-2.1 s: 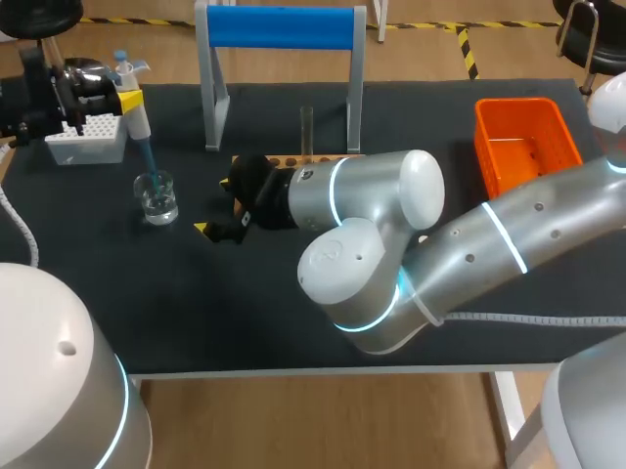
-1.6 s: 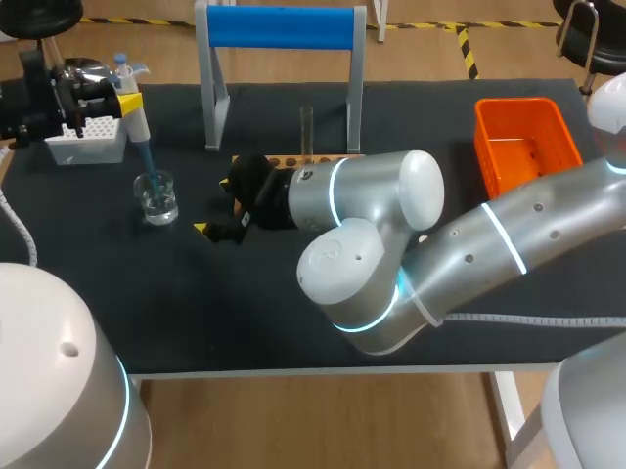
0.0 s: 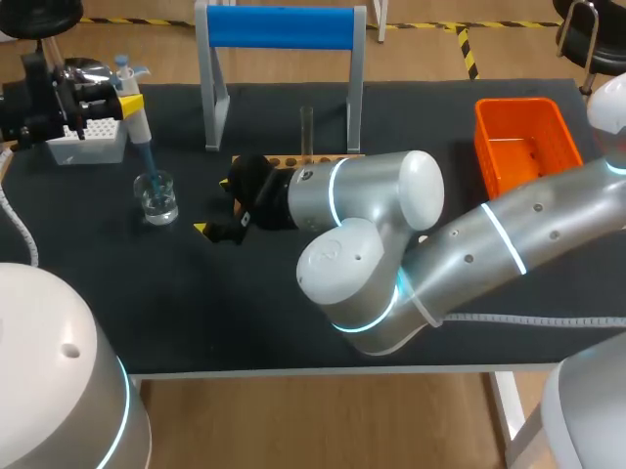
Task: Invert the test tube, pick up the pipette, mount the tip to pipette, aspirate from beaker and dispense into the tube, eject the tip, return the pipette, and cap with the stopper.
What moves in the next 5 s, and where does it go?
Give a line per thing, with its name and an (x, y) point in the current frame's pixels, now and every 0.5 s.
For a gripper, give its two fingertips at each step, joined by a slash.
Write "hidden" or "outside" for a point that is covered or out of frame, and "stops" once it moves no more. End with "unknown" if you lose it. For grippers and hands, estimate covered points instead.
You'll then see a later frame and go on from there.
robot's right gripper: (195, 227)/(218, 189) (195, 227)/(217, 189) (186, 218)/(206, 175) (195, 174)/(216, 129) (219, 133)/(238, 86) (207, 98)/(217, 53) (191, 73)/(192, 44) (179, 46)/(179, 44) (158, 40)/(158, 40) (133, 34)/(133, 34) (118, 38)/(118, 38)

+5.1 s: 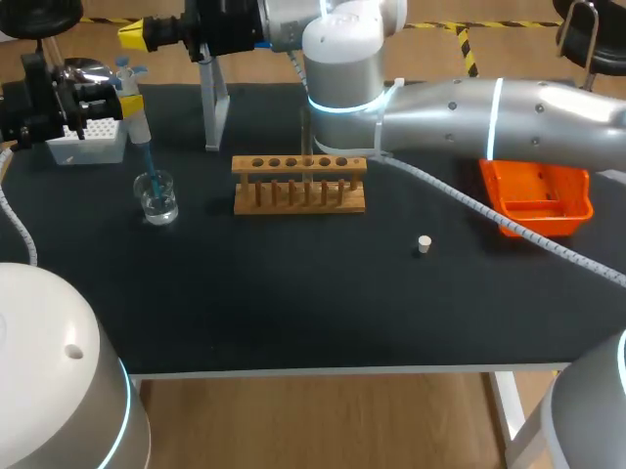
robot's right gripper: (117, 39)/(117, 39) (109, 44)/(109, 44) (108, 49)/(108, 49) (107, 54)/(107, 54) (105, 55)/(105, 55) (103, 56)/(103, 56) (105, 61)/(105, 61) (108, 68)/(108, 67) (106, 66)/(106, 66) (113, 50)/(113, 37) (177, 61)/(181, 24)

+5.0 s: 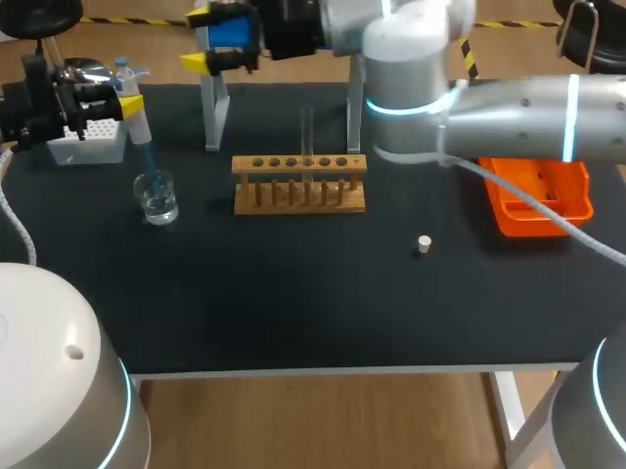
robot's right gripper: (177, 61)/(181, 24) (253, 74)/(256, 35) (306, 92)/(306, 54) (314, 115)/(312, 78) (312, 133)/(310, 97) (307, 145)/(303, 110) (299, 147)/(295, 112) (295, 146)/(294, 112) (295, 146)/(294, 112) (295, 147)/(293, 112) (296, 152)/(294, 117)

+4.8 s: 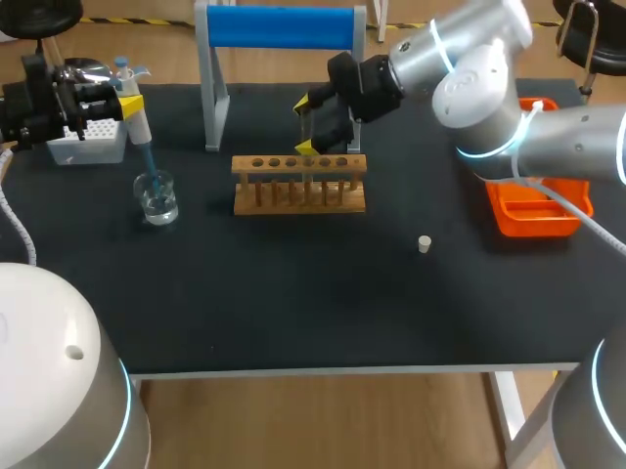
white and blue pipette: (136, 117) (136, 117) (136, 117) (136, 117) (135, 113) (132, 106) (135, 94) (156, 63) (199, 26) (250, 5) (277, 0)
robot's left gripper: (138, 89)/(142, 97) (138, 89)/(142, 97) (138, 89)/(142, 97) (138, 89)/(142, 97) (136, 86)/(140, 94) (133, 74)/(138, 84) (135, 64)/(140, 74) (159, 29)/(164, 39) outside outside outside

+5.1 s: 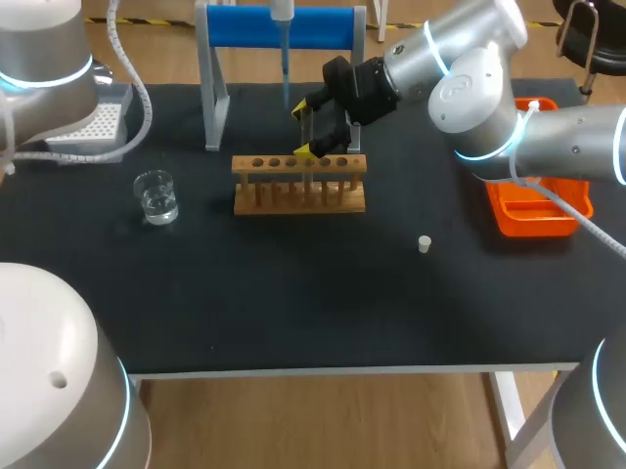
white and blue pipette: (281, 0) (291, 0) (296, 0) (299, 0) (298, 1) (296, 2) (294, 1) (297, 1) (302, 5) (299, 9) (295, 9)

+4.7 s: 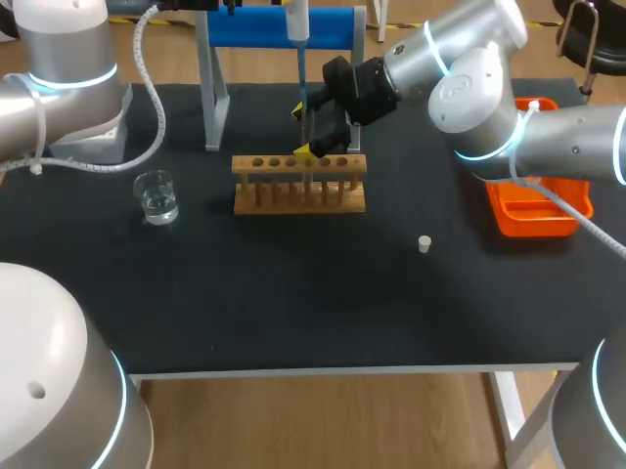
white and blue pipette: (296, 10) (295, 9) (300, 20) (303, 26) (306, 33) (308, 37) (308, 39) (307, 41) (306, 42) stops
robot's left gripper: outside outside outside outside/(312, 4) (318, 1)/(318, 11) (321, 6)/(322, 15) (321, 8)/(321, 17) (320, 9)/(320, 18) (318, 10)/(319, 20) stops

